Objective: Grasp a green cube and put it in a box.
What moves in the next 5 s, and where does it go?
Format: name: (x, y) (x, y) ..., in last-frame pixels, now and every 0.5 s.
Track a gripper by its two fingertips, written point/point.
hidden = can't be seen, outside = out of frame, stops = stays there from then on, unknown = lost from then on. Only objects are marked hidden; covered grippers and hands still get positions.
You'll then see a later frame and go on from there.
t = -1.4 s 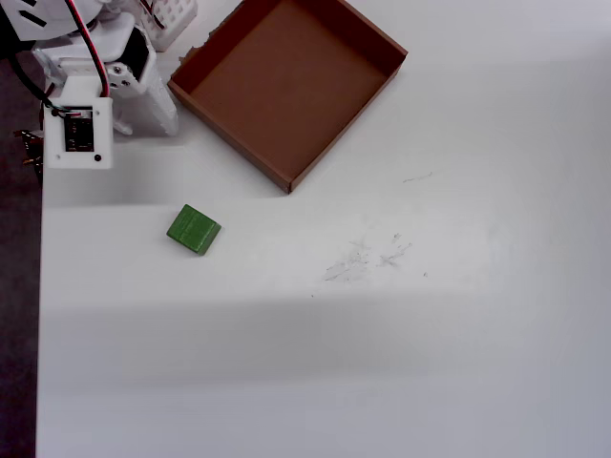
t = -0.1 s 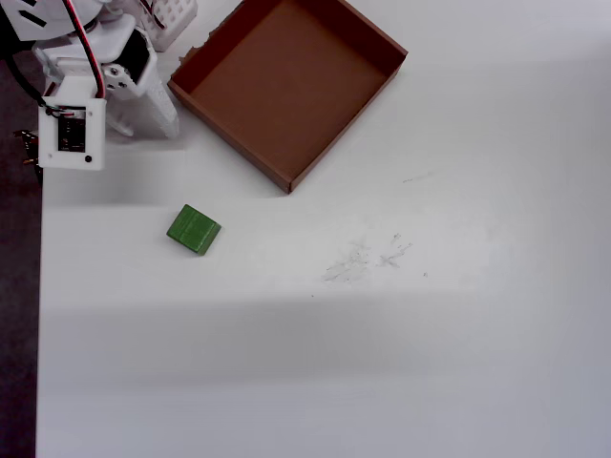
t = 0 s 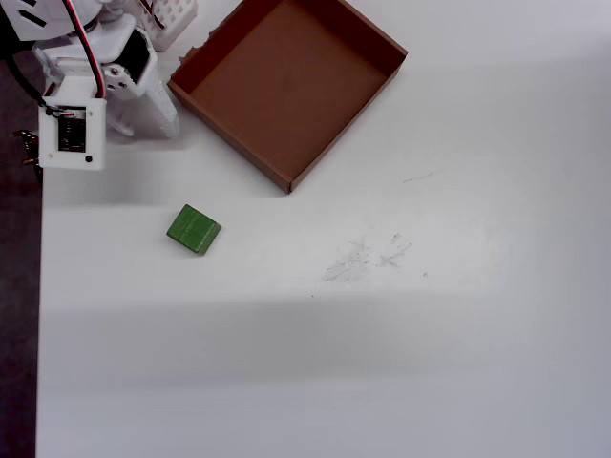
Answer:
green cube: (194, 230) (194, 230) (194, 230) (194, 230) (194, 230) (194, 230) (194, 230) (191, 229) (185, 213) (212, 142) (253, 88)
gripper: (131, 130)/(146, 136) (108, 163)/(126, 185) (118, 241)/(130, 284) (165, 212)/(184, 262) (182, 202)/(204, 247) (177, 204)/(195, 244) (180, 216)/(192, 241) (181, 218)/(185, 228) (172, 203)/(177, 212) (182, 157)/(192, 162) (218, 94)/(230, 95)

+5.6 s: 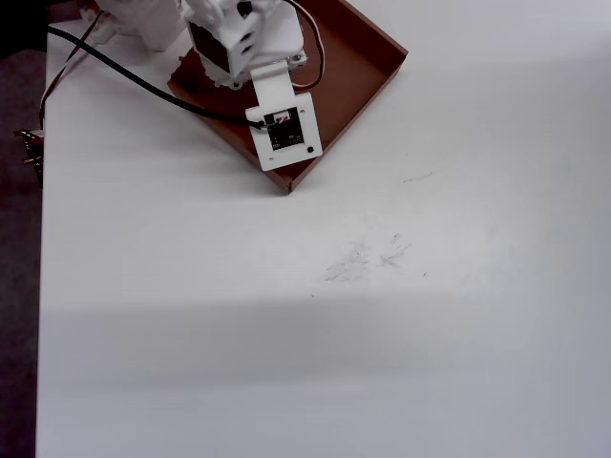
gripper: (241, 87)/(252, 87) (249, 96)/(260, 96) (250, 97)/(280, 97) (240, 96)/(285, 98) (235, 88)/(286, 89) (216, 108)/(250, 112) (135, 144)/(139, 146) (129, 144)/(131, 146) (132, 132)/(134, 133) (134, 132)/(143, 137) (136, 132)/(149, 139)

